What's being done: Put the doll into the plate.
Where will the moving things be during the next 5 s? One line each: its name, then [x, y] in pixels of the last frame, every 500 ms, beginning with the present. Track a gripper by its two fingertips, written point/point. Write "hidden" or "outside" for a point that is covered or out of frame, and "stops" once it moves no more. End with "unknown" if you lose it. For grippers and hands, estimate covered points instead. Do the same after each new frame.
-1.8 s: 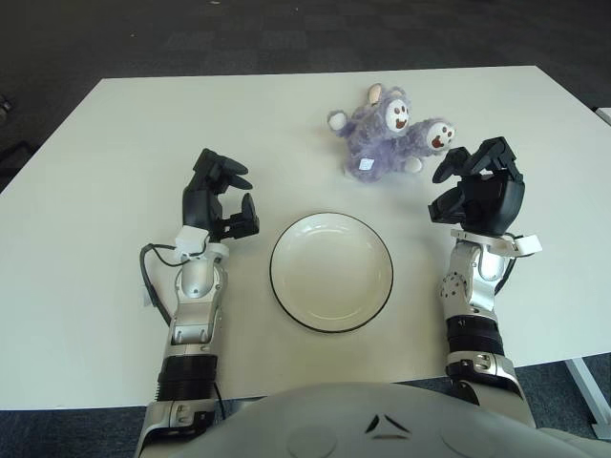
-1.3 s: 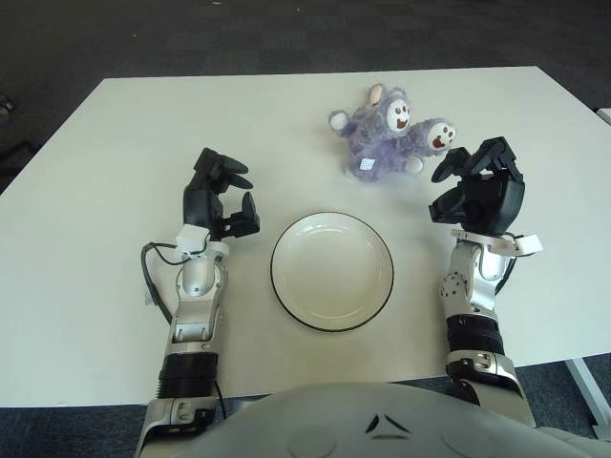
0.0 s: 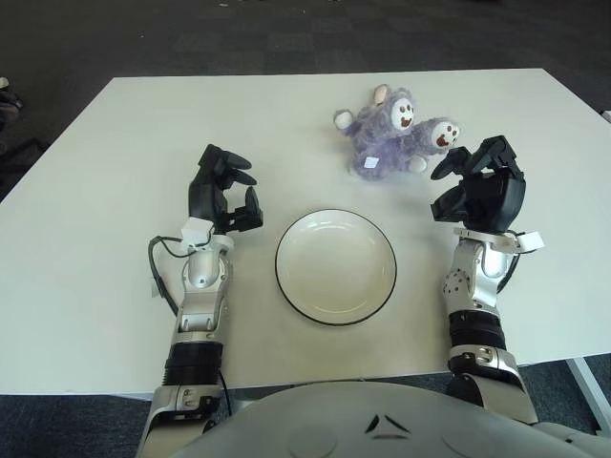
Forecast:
purple plush rabbit doll: [392, 135] [396, 135] [402, 135] [405, 135] [409, 134] [413, 135] [414, 135] [414, 134] [417, 133] stops
white plate with dark rim: [336, 267] [337, 267] [339, 271] [341, 273] [342, 273] [343, 273] [343, 273] [343, 271] [344, 269] [346, 272] [348, 277]
left gripper: [251, 187]/[251, 167] [250, 186]/[251, 166] [250, 187]/[249, 167] [250, 187]/[248, 167] [250, 186]/[249, 165] [250, 185]/[249, 164] [251, 185]/[249, 165] [253, 183]/[251, 163] [258, 178]/[257, 160] [261, 173]/[262, 156] [261, 169]/[264, 152]
right gripper: [458, 187]/[432, 177] [459, 185]/[434, 176] [447, 183]/[436, 171] [446, 180]/[451, 159] [469, 179]/[490, 146] [485, 181]/[513, 147] [474, 181]/[500, 147] [465, 180]/[490, 140] [449, 178]/[480, 139] [437, 176]/[469, 142] [430, 173]/[461, 143]

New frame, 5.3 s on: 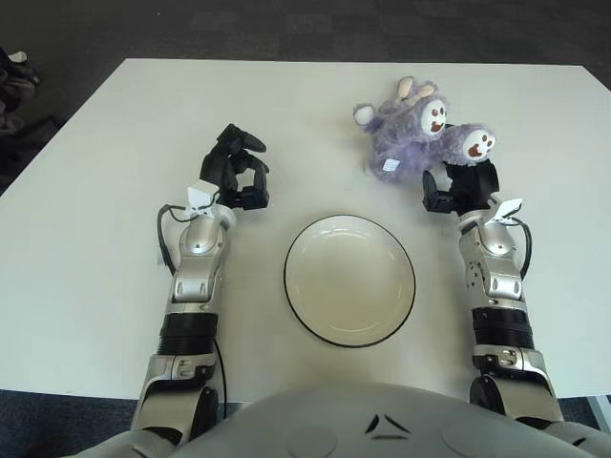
purple plush rabbit doll: [420, 132] [418, 132] [415, 133] [412, 134] [412, 137] [412, 142] [415, 150] [418, 156] [420, 159] stops
left gripper: [262, 167]/[265, 150] [263, 157]/[267, 144] [264, 146]/[268, 138] [266, 139]/[270, 134] [271, 139]/[274, 133] [276, 138]/[278, 133] [282, 138]/[283, 132] [290, 137]/[290, 129] [301, 133]/[299, 122] [320, 129]/[316, 108] [339, 135]/[337, 99]
right gripper: [426, 171]/[455, 143] [425, 162]/[448, 135] [424, 154]/[441, 128] [428, 145]/[435, 126] [433, 145]/[437, 133] [437, 148]/[437, 138] [437, 154]/[437, 144] [440, 162]/[441, 148] [443, 168]/[444, 152] [444, 171]/[443, 155] [446, 173]/[444, 157]

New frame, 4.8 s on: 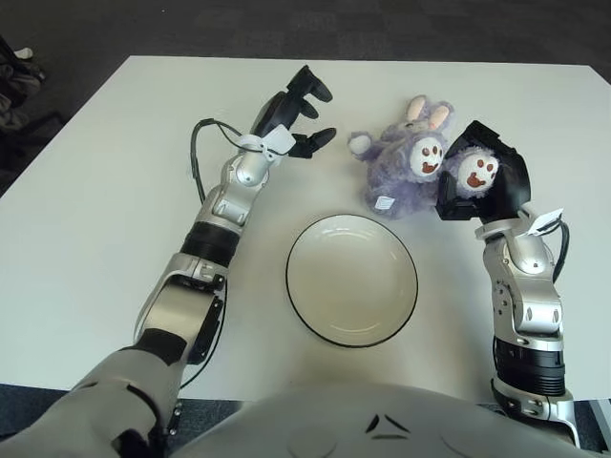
left gripper: [335, 130]/[330, 99] [346, 143]/[347, 99] [353, 154]/[359, 104] [358, 161]/[365, 111] [358, 159]/[362, 123] [357, 155]/[359, 134] [353, 155]/[355, 136] [355, 155]/[352, 136] [355, 158]/[352, 139] [357, 166]/[357, 138] [358, 176]/[364, 131]

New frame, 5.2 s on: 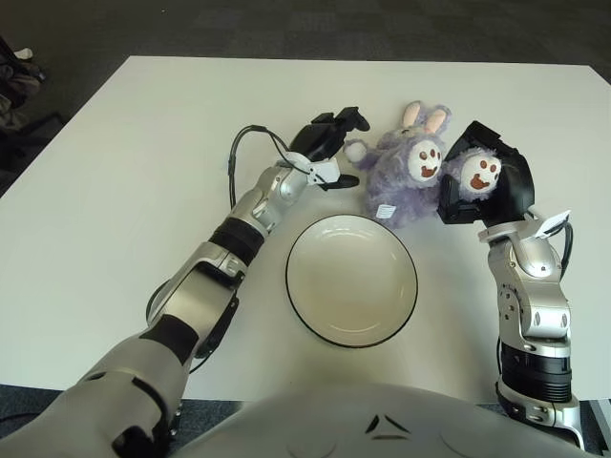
purple plush rabbit doll: [421, 167] [421, 167] [422, 167] [425, 167] [429, 166] [427, 167] [427, 169] [426, 163] [426, 156] [426, 152] [425, 151]
left gripper: [359, 180]/[368, 129] [366, 181]/[375, 129] [370, 180]/[381, 133] [376, 176]/[384, 138] [381, 172]/[388, 143] [383, 164]/[388, 146] [387, 164]/[392, 146] [380, 166]/[383, 145] [377, 168]/[379, 145] [374, 168]/[376, 146] [371, 169]/[373, 147]
right gripper: [447, 175]/[445, 159] [446, 174]/[444, 159] [446, 174]/[445, 157] [450, 175]/[451, 153] [453, 176]/[456, 148] [452, 175]/[454, 148] [453, 176]/[453, 148] [451, 181]/[459, 141] [452, 179]/[465, 133] [454, 170]/[466, 129] [455, 164]/[464, 128]

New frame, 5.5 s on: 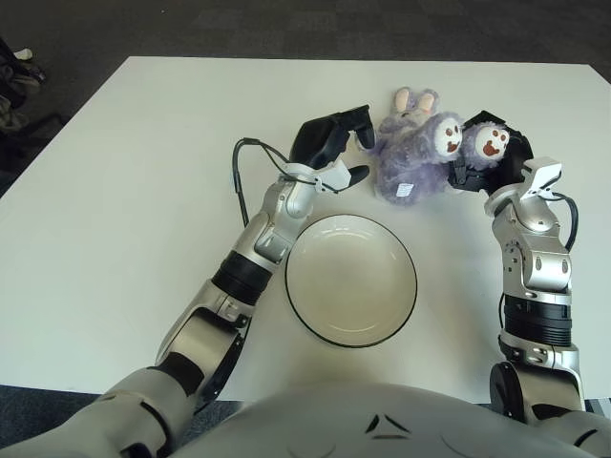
purple plush rabbit doll: [424, 150] [417, 154] [410, 159] [408, 165] [410, 173] [412, 180] [412, 180] [416, 179] [424, 176] [431, 174] [439, 172]
white plate with dark rim: [350, 281] [351, 281] [351, 281] [350, 286] [349, 296] [347, 306] stops
left gripper: [368, 170]/[370, 148] [370, 167]/[368, 133] [371, 163]/[365, 118] [370, 165]/[364, 112] [369, 169]/[363, 113] [368, 173]/[363, 114] [368, 171]/[364, 115] [370, 169]/[362, 113] [370, 166]/[361, 117] [369, 164]/[363, 126] [367, 163]/[365, 136]
right gripper: [456, 158]/[462, 128] [439, 155]/[440, 129] [421, 151]/[417, 129] [408, 154]/[402, 134] [397, 161]/[391, 141] [387, 168]/[380, 148] [385, 165]/[378, 148] [415, 158]/[398, 144] [443, 148]/[423, 133] [458, 141]/[441, 118] [473, 134]/[459, 104]

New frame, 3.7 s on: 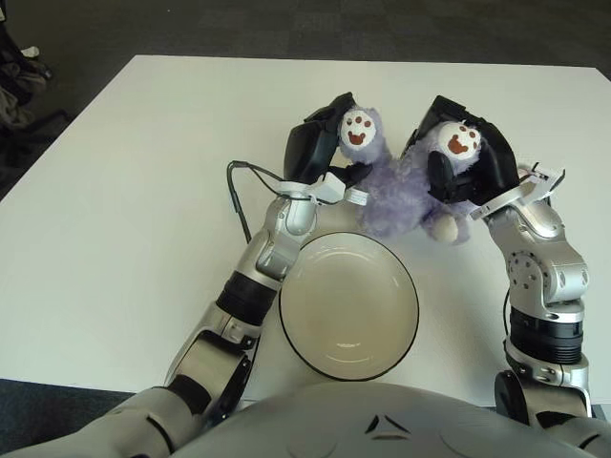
purple plush rabbit doll: [419, 177] [427, 175] [434, 173] [440, 172] stops
left gripper: [371, 167]/[360, 112] [370, 165]/[362, 121] [368, 164]/[364, 130] [367, 163]/[366, 138] [369, 163]/[366, 139] [377, 162]/[366, 130] [379, 171]/[370, 112] [384, 178]/[378, 102] [396, 180]/[390, 96] [409, 179]/[402, 93] [413, 176]/[405, 96]
right gripper: [434, 153]/[411, 141] [449, 146]/[430, 127] [464, 138]/[448, 113] [476, 134]/[463, 102] [475, 141]/[459, 103] [468, 147]/[448, 104] [470, 153]/[438, 97] [477, 153]/[439, 91] [478, 152]/[442, 87] [480, 153]/[444, 89] [488, 149]/[451, 84]

